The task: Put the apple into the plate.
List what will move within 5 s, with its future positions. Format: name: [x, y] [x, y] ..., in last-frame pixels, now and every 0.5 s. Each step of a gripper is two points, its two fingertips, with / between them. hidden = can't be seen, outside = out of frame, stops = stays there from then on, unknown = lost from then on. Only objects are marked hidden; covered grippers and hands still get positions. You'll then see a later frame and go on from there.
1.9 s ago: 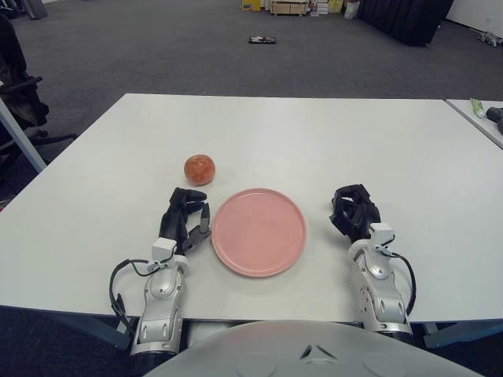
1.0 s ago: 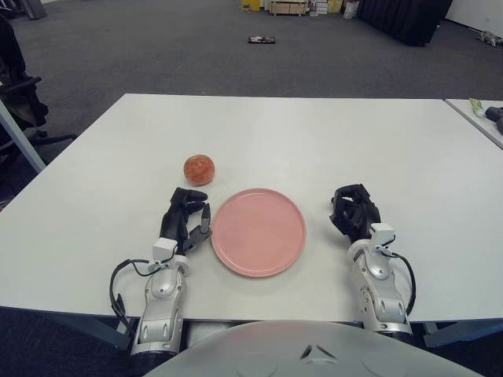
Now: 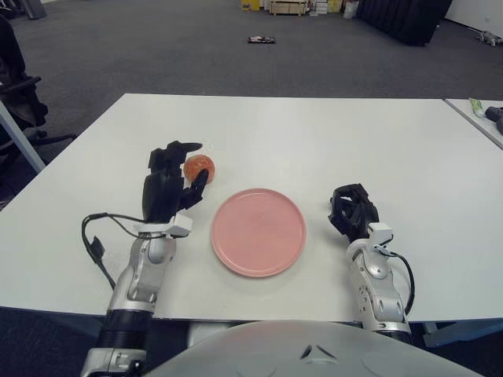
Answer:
left gripper: [206, 170]/[201, 145] [213, 180]/[205, 135] [217, 190]/[210, 132] [214, 194]/[212, 137] [210, 191]/[208, 137] [208, 186]/[203, 135] [209, 182]/[201, 134] [210, 180]/[204, 139] [209, 182]/[208, 148] [206, 185]/[211, 155] [206, 186]/[211, 156]

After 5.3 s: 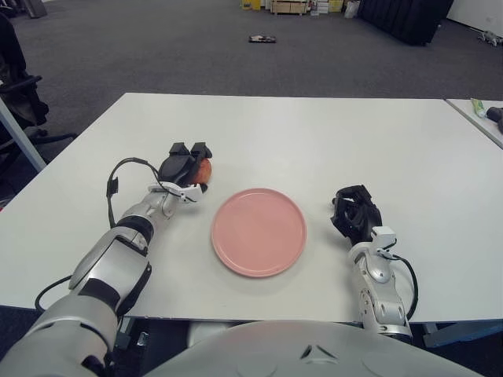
red apple: [196, 170] [196, 171] [196, 166] [204, 155] [217, 159] [239, 184] [257, 207] [259, 218] [260, 229] [260, 237] [260, 239]
left gripper: [205, 187]/[211, 156] [205, 188]/[211, 157] [205, 183]/[211, 152] [213, 173]/[219, 139] [225, 179]/[235, 143] [243, 207]/[261, 173] [257, 232]/[282, 200] [255, 242]/[284, 214] [255, 251]/[288, 224] [257, 258]/[297, 224] [259, 248]/[299, 208]

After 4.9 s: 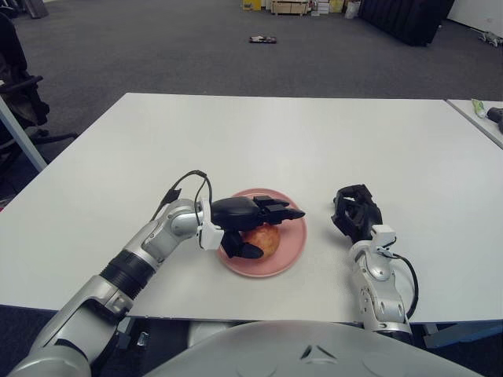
red apple: [261, 240] [255, 236] [250, 232] stops
left gripper: [262, 254]/[304, 214] [246, 226]/[278, 186] [230, 199]/[253, 158] [212, 182]/[228, 148] [193, 182]/[203, 166] [199, 190]/[204, 179] [211, 200]/[211, 192] [214, 205]/[214, 197] [213, 204]/[213, 196] [210, 203]/[210, 195] [207, 203]/[206, 195]

